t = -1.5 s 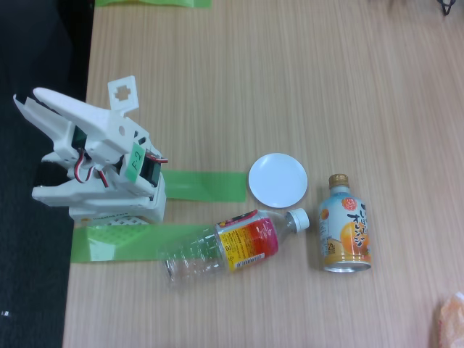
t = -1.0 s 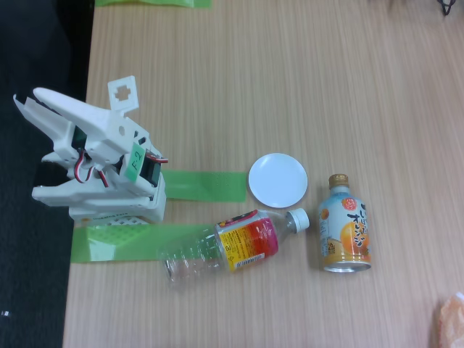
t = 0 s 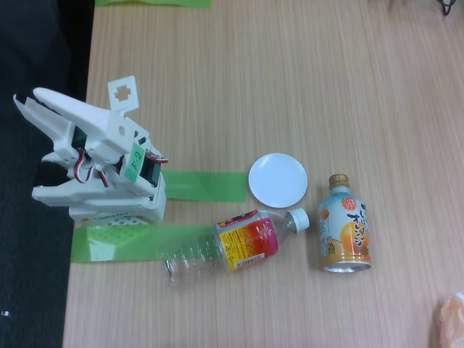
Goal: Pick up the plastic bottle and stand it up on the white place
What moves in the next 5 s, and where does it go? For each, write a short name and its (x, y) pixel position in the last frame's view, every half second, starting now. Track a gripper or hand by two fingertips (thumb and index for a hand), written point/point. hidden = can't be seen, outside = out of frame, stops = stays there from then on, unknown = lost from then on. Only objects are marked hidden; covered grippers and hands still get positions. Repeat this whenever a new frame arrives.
human hand: outside outside (215, 1)/(220, 5) (204, 16)/(208, 28) outside outside outside outside outside outside outside
gripper: (30, 92)/(22, 93) (30, 92)/(22, 93) (30, 92)/(22, 93) (30, 92)/(22, 93) (30, 92)/(22, 93) (30, 92)/(22, 93) (30, 92)/(22, 93) (30, 92)/(22, 93) (30, 92)/(22, 93) (35, 86)/(10, 86) (94, 76)/(57, 59)

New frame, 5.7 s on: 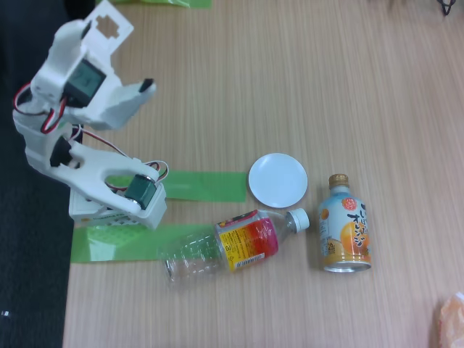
gripper: (147, 77)/(111, 33) (278, 130)/(277, 95) (310, 75)/(316, 44) (312, 81)/(325, 63) (307, 118)/(328, 121) (279, 155)/(300, 165) (291, 159)/(312, 166) (304, 168)/(326, 177) (319, 212)/(342, 229) (294, 210)/(330, 240) (296, 193)/(335, 220)

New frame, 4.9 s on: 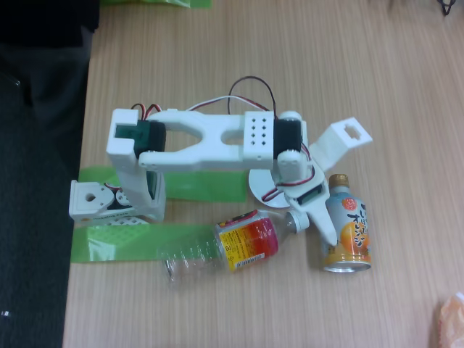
clear plastic bottle with red-yellow label: (233, 244) (233, 244) (233, 244) (233, 244) (234, 248) (235, 251) (232, 248) (240, 245) (231, 232) (209, 215) (209, 197)
gripper: (297, 197)/(335, 224) (294, 189)/(333, 214) (289, 197)/(326, 221) (287, 206)/(322, 231) (290, 219)/(324, 247) (290, 219)/(318, 242) (290, 219)/(301, 227) (292, 217)/(303, 225) (305, 190)/(317, 198) (281, 155)/(292, 162) (266, 135)/(278, 138)

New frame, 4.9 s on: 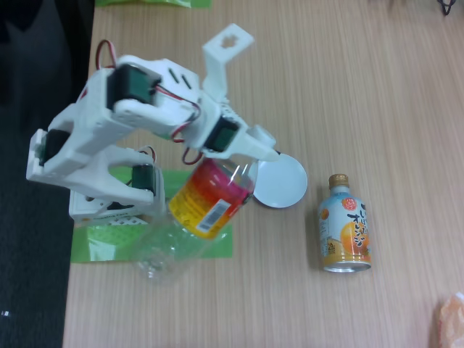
clear plastic bottle with red-yellow label: (204, 206) (228, 161) (253, 117) (284, 95) (302, 137) (297, 137) (288, 125) (284, 129) (280, 132) (280, 134) (287, 127)
gripper: (263, 141)/(274, 145) (297, 76)/(308, 75) (281, 33)/(293, 35) (307, 23)/(317, 28) (333, 76)/(341, 83) (333, 78)/(340, 86) (303, 60)/(309, 67) (297, 62)/(304, 69) (299, 68)/(306, 75) (305, 76)/(313, 83) (307, 70)/(314, 76)

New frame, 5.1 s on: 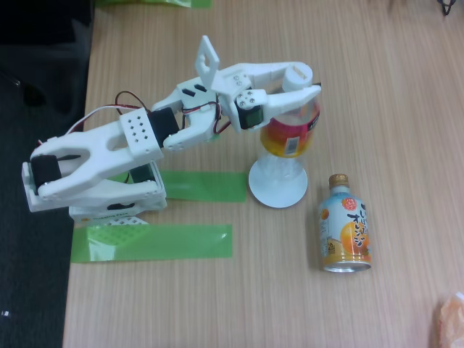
clear plastic bottle with red-yellow label: (288, 126) (293, 130) (290, 137) (287, 144) (287, 147) (286, 150) stops
gripper: (308, 66)/(315, 73) (310, 66)/(317, 73) (312, 80)/(319, 87) (311, 85)/(318, 93) (311, 87)/(317, 94) (309, 93)/(324, 109) (309, 94)/(324, 109) (303, 85)/(316, 101) (289, 73)/(295, 87) (280, 105)/(265, 95) (269, 109)/(246, 81)

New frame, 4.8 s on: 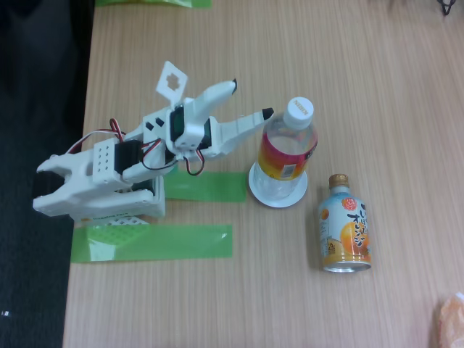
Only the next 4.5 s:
gripper: (269, 107)/(246, 82) (255, 97)/(226, 66) (238, 100)/(202, 68) (175, 100)/(130, 76) (112, 93)/(109, 92) (58, 86)/(57, 86) (34, 87)/(34, 87) stops

